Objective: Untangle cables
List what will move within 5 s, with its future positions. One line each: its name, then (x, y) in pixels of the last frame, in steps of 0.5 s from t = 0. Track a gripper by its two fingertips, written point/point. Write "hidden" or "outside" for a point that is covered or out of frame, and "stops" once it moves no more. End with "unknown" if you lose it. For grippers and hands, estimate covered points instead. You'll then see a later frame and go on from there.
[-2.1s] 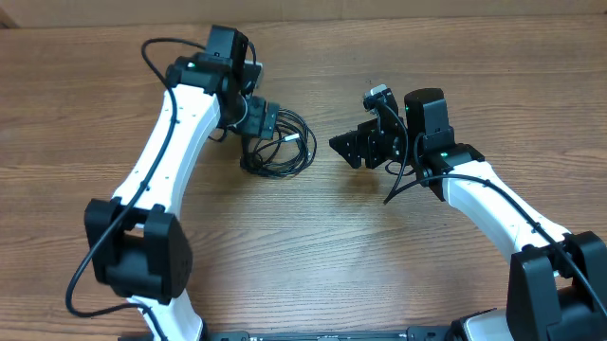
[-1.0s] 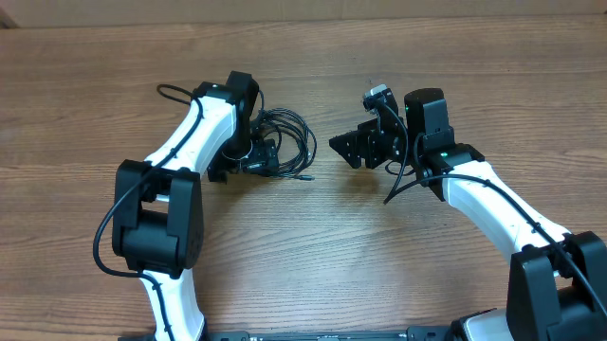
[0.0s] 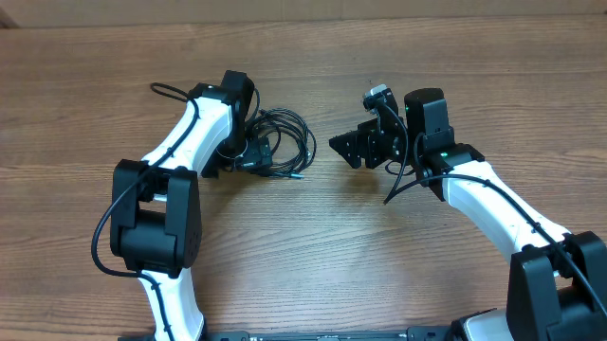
robot's left gripper: (219, 176)/(262, 168) (214, 167)/(254, 167) (213, 145)/(254, 153) (242, 144)/(279, 159) (252, 149)/(286, 164) (242, 100)/(284, 116) (195, 128)/(239, 138) (212, 148)/(254, 161) (236, 151)/(273, 167) (234, 150)/(272, 164) (225, 150)/(263, 161)

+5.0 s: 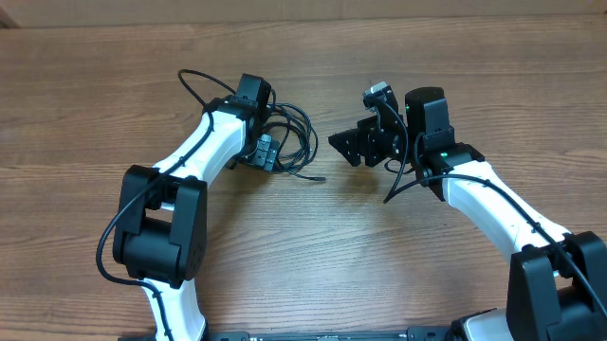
tangled black cable bundle: (280, 140) (273, 138) (273, 139) (275, 140) (276, 142) (290, 114) (316, 98) (338, 100) (352, 103) (341, 113) (332, 120)
robot's left gripper: (225, 150)/(263, 161) (241, 148)/(249, 150) (237, 148)/(254, 153) (242, 152)/(249, 154) (245, 155)/(245, 155) (257, 112)/(257, 112) (296, 91)/(296, 91) (317, 87)/(318, 87) (330, 103)/(330, 103) (341, 102)/(341, 102) (353, 99)/(353, 98)
robot's right gripper: (332, 140)/(356, 125) (332, 140)/(356, 125) (332, 140)/(356, 125) (332, 140)/(356, 125) (332, 140)/(356, 125) (331, 141)/(354, 126) (323, 146)/(341, 128) (323, 140)/(341, 121) (322, 131)/(341, 111) (321, 134)/(337, 114) (317, 145)/(326, 122)

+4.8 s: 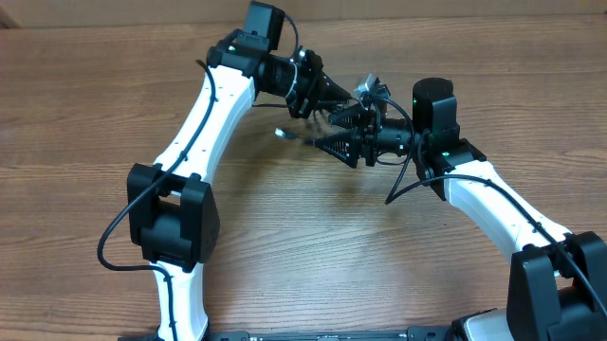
tangled black cable bundle: (334, 119) (329, 120) (324, 122) (322, 123) (324, 124) (327, 119) (331, 118) (335, 118) (345, 120) (346, 115) (353, 118)
robot's left gripper: (351, 97)/(351, 97) (337, 90)/(337, 90) (329, 95)/(329, 94) (346, 104)/(346, 104) (346, 102)/(346, 101) (345, 99)/(345, 99) (330, 95)/(330, 94) (348, 94)/(348, 94) (365, 98)/(365, 98) (354, 91)/(354, 91) (368, 100)/(368, 99)
robot's right gripper: (318, 142)/(328, 119) (318, 144)/(328, 123) (321, 129)/(335, 110) (324, 124)/(339, 107) (333, 111)/(340, 106) (338, 115)/(339, 115) (356, 114)/(357, 114) (346, 121)/(353, 115) (346, 120)/(352, 114) (345, 120)/(356, 112) (348, 114)/(358, 107)

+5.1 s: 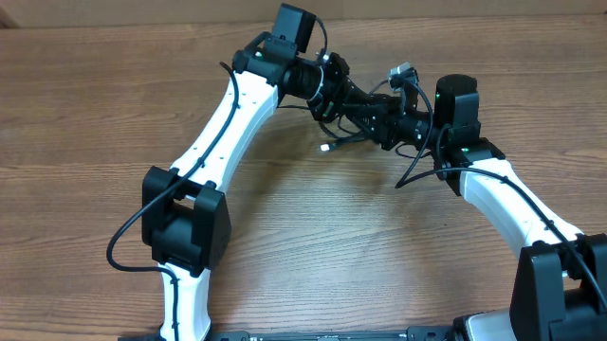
tangled black cable bundle: (355, 119) (347, 123) (342, 123) (341, 122) (337, 120) (331, 121) (318, 114) (297, 91) (277, 68) (309, 129) (309, 158)
robot's left gripper: (372, 101)/(372, 101) (362, 97)/(362, 96) (344, 102)/(344, 102) (339, 101)/(339, 100) (340, 100)/(340, 100) (339, 101)/(339, 101) (326, 85)/(326, 84) (320, 49)/(320, 49) (290, 39)/(291, 39) (310, 111)/(310, 111) (310, 134)/(310, 134)
robot's right gripper: (351, 112)/(356, 109) (353, 114)/(354, 113) (354, 113)/(354, 112) (356, 97)/(356, 97) (358, 95)/(358, 95) (362, 102)/(362, 102) (365, 145)/(388, 136) (363, 142)/(390, 132) (362, 137)/(389, 126) stops

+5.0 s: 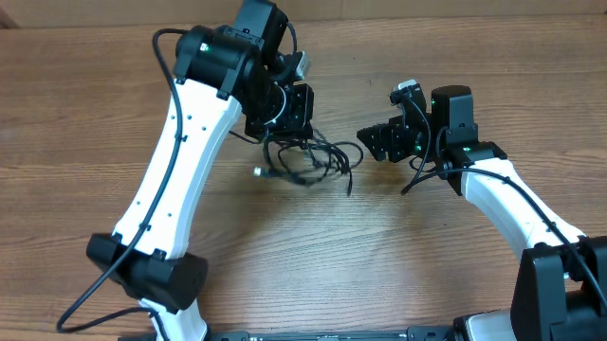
tangled black cable bundle: (309, 158) (312, 155) (311, 150) (310, 145) (310, 145) (310, 145) (310, 145) (310, 145) (311, 146) stops
robot's left gripper: (310, 134)/(310, 134) (320, 138)/(325, 137) (304, 140)/(343, 129) (285, 108)/(320, 89) (259, 91)/(300, 76) (237, 98)/(279, 85) (254, 111)/(292, 101) (266, 120)/(305, 113) (273, 129)/(309, 121) (287, 138)/(322, 131) (293, 141)/(327, 136)
robot's right gripper: (361, 134)/(388, 123) (361, 133)/(388, 121) (361, 133)/(388, 121) (361, 131)/(388, 119) (351, 135)/(374, 120) (317, 155)/(335, 137) (296, 143)/(321, 136) (294, 134)/(315, 136) (281, 142)/(305, 144) (284, 142)/(306, 145) (283, 138)/(306, 140)

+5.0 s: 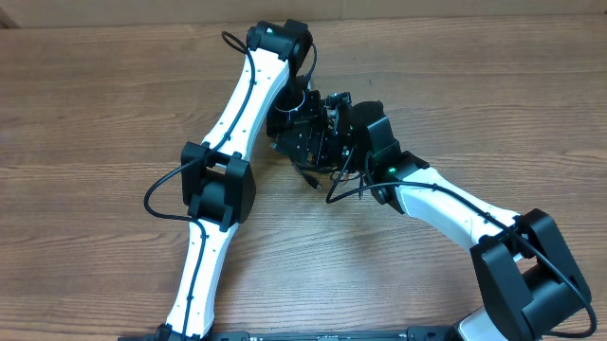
robot's left gripper: (293, 141)/(327, 136) (301, 141)/(320, 137) (301, 141)/(302, 141) (295, 139)/(296, 139) (268, 133)/(306, 129) (254, 127)/(297, 117) (267, 128)/(307, 103) (281, 140)/(314, 115) (282, 136)/(304, 116) (279, 140)/(300, 119) (288, 134)/(294, 127)
robot's right gripper: (283, 138)/(306, 140) (286, 136)/(307, 139) (291, 134)/(314, 137) (295, 133)/(318, 137) (298, 131)/(321, 134) (298, 131)/(322, 133) (326, 124)/(347, 130) (371, 112)/(391, 121) stops

